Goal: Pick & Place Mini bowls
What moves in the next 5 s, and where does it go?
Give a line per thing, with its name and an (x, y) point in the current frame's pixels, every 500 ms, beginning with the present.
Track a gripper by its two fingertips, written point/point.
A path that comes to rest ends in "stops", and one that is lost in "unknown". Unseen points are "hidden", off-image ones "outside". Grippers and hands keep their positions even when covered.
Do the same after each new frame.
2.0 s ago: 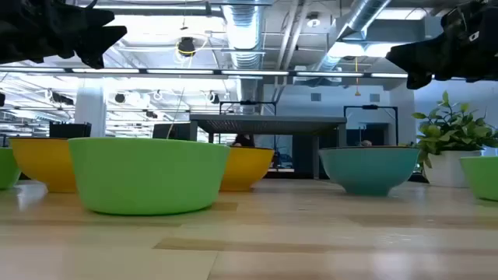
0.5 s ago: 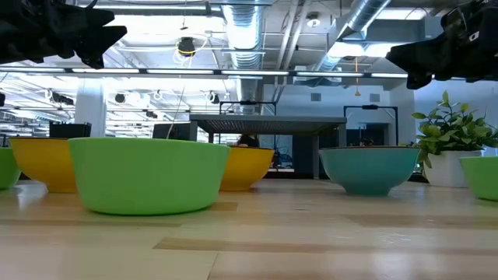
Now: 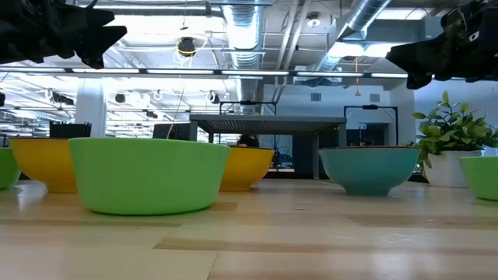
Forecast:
teal bowl: (370, 170) (370, 170) (370, 170) (370, 170) (370, 170) (370, 170) (370, 170) (370, 170) (369, 171) (368, 171) (343, 126)
robot's left gripper: (126, 30)/(114, 18) (126, 30)/(114, 18) (126, 30)/(114, 18) (126, 30)/(114, 18) (125, 26)/(113, 13) (132, 18)/(120, 1) (168, 17)/(161, 1) (172, 23)/(165, 8) stops
robot's right gripper: (389, 53)/(385, 57) (389, 53)/(385, 57) (389, 53)/(385, 57) (389, 53)/(385, 57) (395, 21)/(391, 26) (392, 13)/(385, 23) (360, 3)/(351, 19) (338, 95)/(335, 105) (355, 153)/(353, 158) (356, 165)/(356, 166) (337, 136)/(337, 136)

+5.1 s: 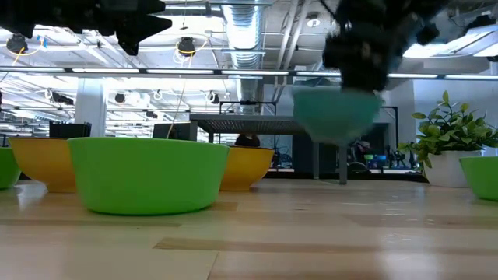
teal bowl: (337, 115) (307, 68) (311, 85) (316, 102) stops
robot's left gripper: (172, 23)/(165, 8) (172, 23)/(165, 8) (172, 23)/(165, 8) (172, 23)/(165, 8) (172, 23)/(165, 8) (172, 23)/(165, 8) (173, 28)/(164, 12) (177, 61)/(169, 45) (179, 58)/(171, 41) (180, 54)/(172, 36) (180, 53)/(173, 35)
robot's right gripper: (328, 115)/(328, 115) (314, 65)/(314, 65) (323, 100)/(323, 100) (325, 107)/(326, 108) (324, 106)/(327, 108) (318, 79)/(324, 83) (351, 33)/(346, 44) (392, 88)/(381, 98) (450, 125)/(435, 132) (475, 160)/(459, 163) (462, 177)/(458, 177)

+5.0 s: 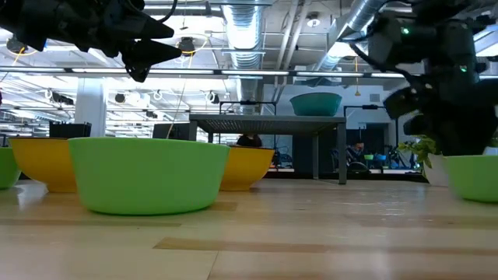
green bowl: (477, 178) (336, 96) (274, 40) (264, 75) (264, 86) (265, 97) (265, 103) stops
robot's left gripper: (180, 53)/(173, 35) (181, 51)/(173, 33) (182, 47)/(174, 29) (182, 46)/(174, 28) (182, 46)/(174, 28) (182, 46)/(174, 28) (182, 46)/(174, 28) (182, 46)/(174, 28) (177, 35)/(165, 16) (184, 12)/outside (190, 51)/(182, 35)
robot's right gripper: (462, 177)/(458, 177) (334, 91)/(334, 92) (286, 46)/(286, 46) (276, 75)/(276, 75) (274, 97)/(274, 97) (276, 99)/(277, 99) (276, 99)/(277, 99) (274, 98)/(277, 99) (264, 80)/(268, 81) (292, 30)/(292, 33) (320, 58)/(318, 63)

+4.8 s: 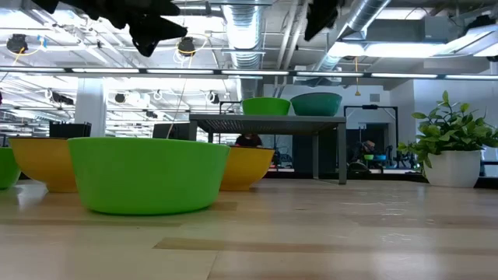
yellow bowl: (235, 168) (235, 168) (235, 168) (235, 168) (230, 163) (225, 104) (219, 74) (210, 89) (207, 97) (207, 100) (209, 101)
robot's left gripper: (186, 33)/(178, 15) (210, 94)/(204, 83) (215, 133)/(205, 124) (210, 159)/(199, 157) (211, 153)/(210, 153) (214, 73)/(214, 73) (215, 57)/(215, 57) (211, 78)/(211, 78) (209, 86)/(209, 86) (208, 90)/(208, 90) (210, 95)/(210, 95)
robot's right gripper: (308, 37)/(307, 42) (319, 70)/(316, 76) (325, 65)/(322, 71) (325, 65)/(322, 71) (325, 64)/(321, 70) (324, 63)/(320, 69) (319, 57)/(316, 63) stops

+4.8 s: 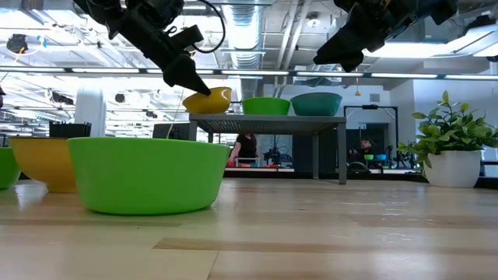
robot's left gripper: (209, 94)/(209, 94) (210, 95)/(210, 96) (210, 94)/(211, 95) (211, 94)/(211, 95) (214, 86)/(215, 89) (185, 64)/(184, 60) (126, 133)/(125, 131) (123, 145)/(123, 146) (121, 148)/(119, 149) (111, 162)/(111, 163) (145, 127)/(144, 126)
robot's right gripper: (318, 55)/(315, 61) (317, 54)/(314, 60) (317, 54)/(314, 60) (317, 52)/(313, 58) (314, 48)/(310, 53) (314, 48)/(310, 53) (314, 50)/(310, 55) (300, 71)/(296, 75) (271, 96)/(269, 101) (260, 91)/(257, 93) (233, 99)/(229, 97)

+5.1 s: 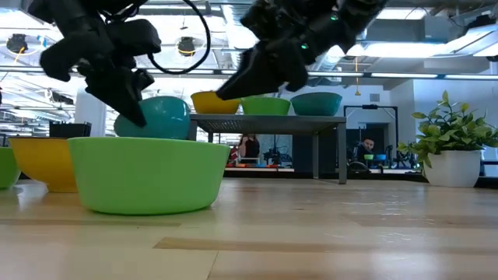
teal bowl: (153, 124) (164, 122) (175, 120) (185, 119) (189, 112) (201, 120) (251, 73) (304, 30) (326, 65) (317, 86) (315, 91)
robot's left gripper: (146, 125)/(144, 125) (150, 131)/(149, 132) (148, 138)/(146, 138) (165, 123)/(162, 124) (187, 103)/(179, 107) (200, 85)/(190, 90) (198, 67)/(195, 67) stops
robot's right gripper: (221, 97)/(218, 95) (197, 106)/(192, 102) (193, 101)/(187, 95) (206, 113)/(199, 110) (201, 108)/(199, 107) (210, 116)/(209, 116) (248, 106)/(248, 106) (303, 22)/(304, 22) (314, 61)/(314, 61) (308, 87)/(308, 87) (306, 92)/(306, 92)

